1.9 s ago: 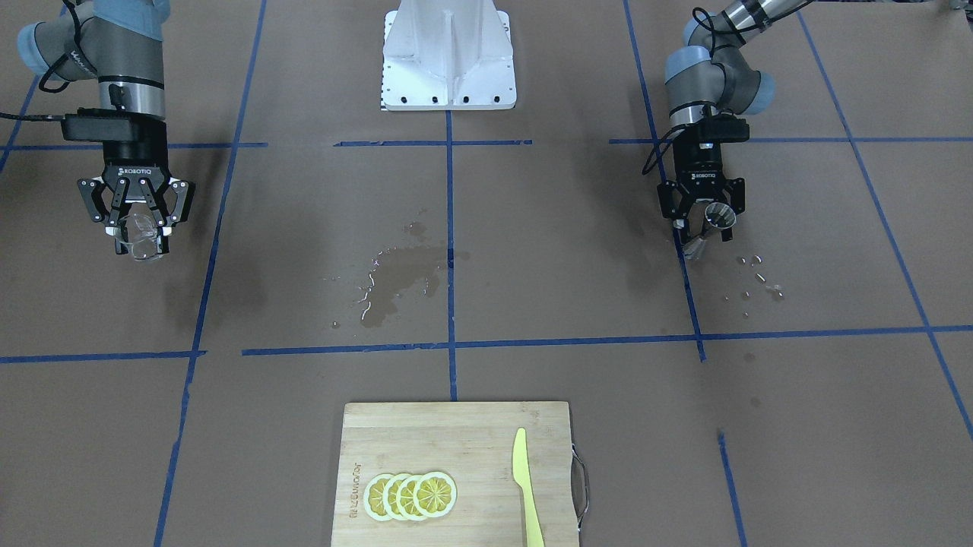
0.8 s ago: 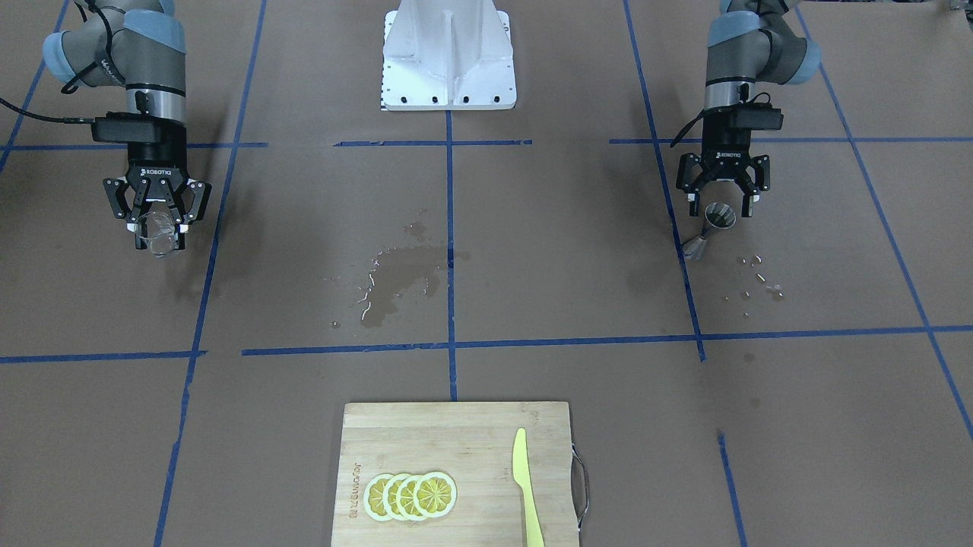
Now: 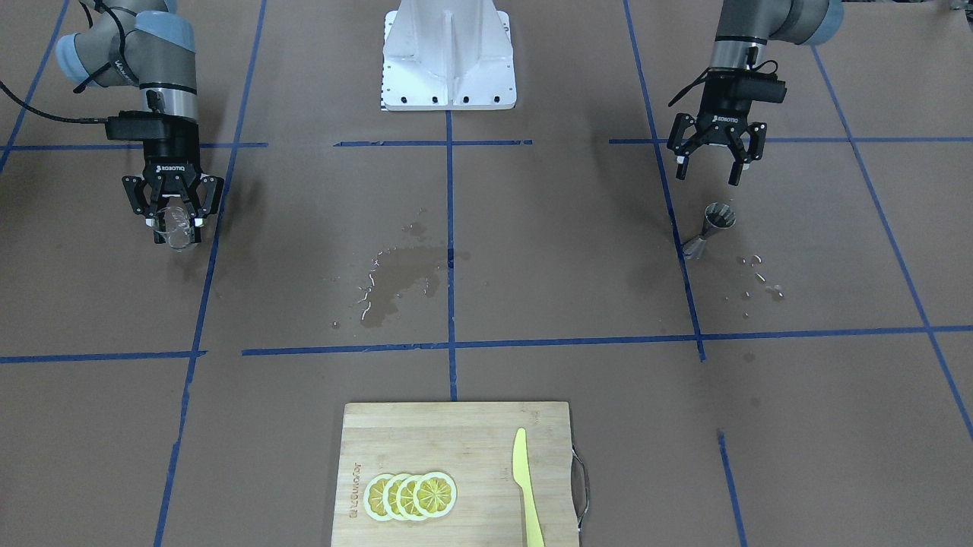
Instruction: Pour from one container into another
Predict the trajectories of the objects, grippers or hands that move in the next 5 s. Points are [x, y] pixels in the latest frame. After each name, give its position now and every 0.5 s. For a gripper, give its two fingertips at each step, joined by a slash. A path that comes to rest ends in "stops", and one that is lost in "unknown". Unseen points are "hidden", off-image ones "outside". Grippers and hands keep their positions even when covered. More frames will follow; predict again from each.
robot's left gripper: [730, 187]/[681, 182] [733, 179]/[683, 173] [734, 178]/[683, 171] [732, 176]/[682, 169] [730, 175]/[680, 167] [732, 175]/[682, 167] [735, 174]/[683, 166] [735, 174]/[683, 166] [733, 172]/[681, 162] [741, 156]/[687, 141] [764, 145]/[708, 130]
robot's right gripper: [194, 248]/[163, 248] [203, 243]/[173, 243] [206, 243]/[177, 244] [205, 245]/[176, 246] [210, 243]/[170, 244] [216, 237]/[163, 240] [217, 238]/[166, 240] [214, 236]/[160, 238] [197, 226]/[142, 228] [210, 207]/[158, 213] [209, 176]/[158, 187]

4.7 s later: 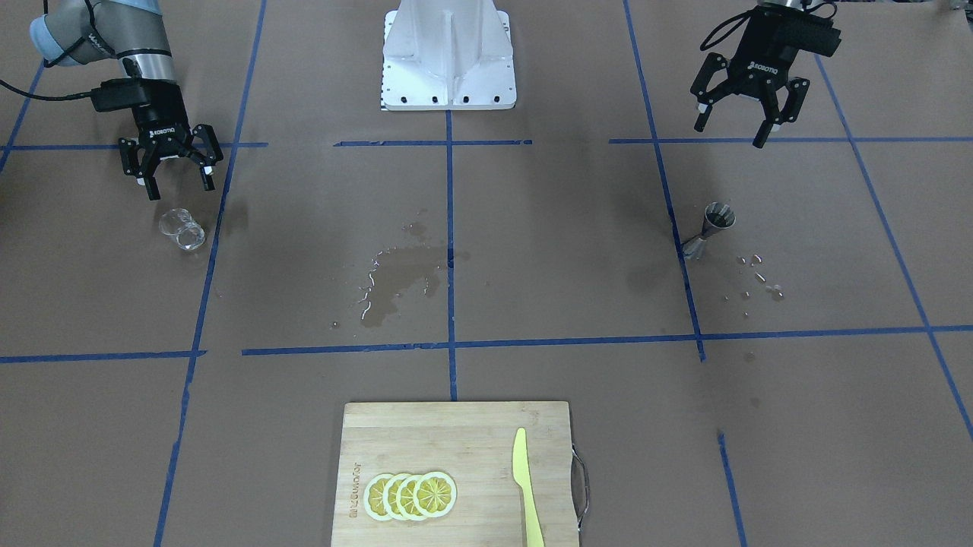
robot's left gripper: [756, 148]/[701, 132] [766, 144]/[710, 128] [791, 151]/[732, 131] [808, 184]/[747, 161] [841, 222]/[780, 196] [930, 270]/[858, 249] outside/[967, 263] outside outside outside outside
robot's right gripper: [210, 193]/[160, 202] [213, 157]/[163, 170] [226, 123]/[176, 141] [202, 145]/[143, 159] [119, 197]/[47, 206] outside outside outside outside outside outside

